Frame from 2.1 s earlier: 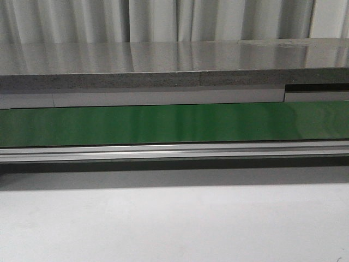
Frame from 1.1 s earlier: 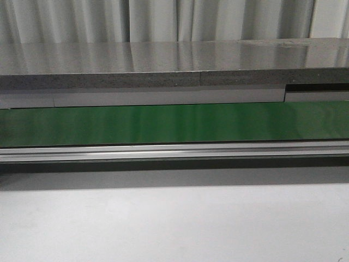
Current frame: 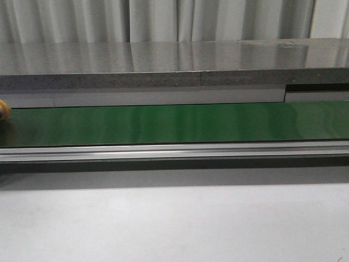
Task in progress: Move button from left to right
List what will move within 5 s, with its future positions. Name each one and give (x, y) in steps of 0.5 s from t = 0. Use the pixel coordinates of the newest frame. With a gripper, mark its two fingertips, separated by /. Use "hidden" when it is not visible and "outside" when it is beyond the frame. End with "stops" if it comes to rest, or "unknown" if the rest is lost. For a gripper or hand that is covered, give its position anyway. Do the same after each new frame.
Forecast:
black push button with yellow cap: (3, 111) (13, 116) (31, 117) (55, 117) (77, 116) (99, 116) (121, 116) (143, 115) (165, 114) (187, 114) (209, 113)
robot's right gripper: outside outside outside outside outside outside outside outside outside outside (248, 81)/(288, 85)

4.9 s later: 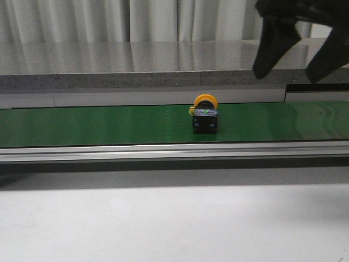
black push button with yellow cap: (205, 114) (224, 113) (240, 112) (302, 73) hidden hidden hidden hidden hidden hidden hidden
robot's right gripper: (264, 73)/(306, 78) (214, 97)/(249, 97) (223, 119)/(246, 117) (274, 86)/(298, 83) outside outside outside outside outside outside outside

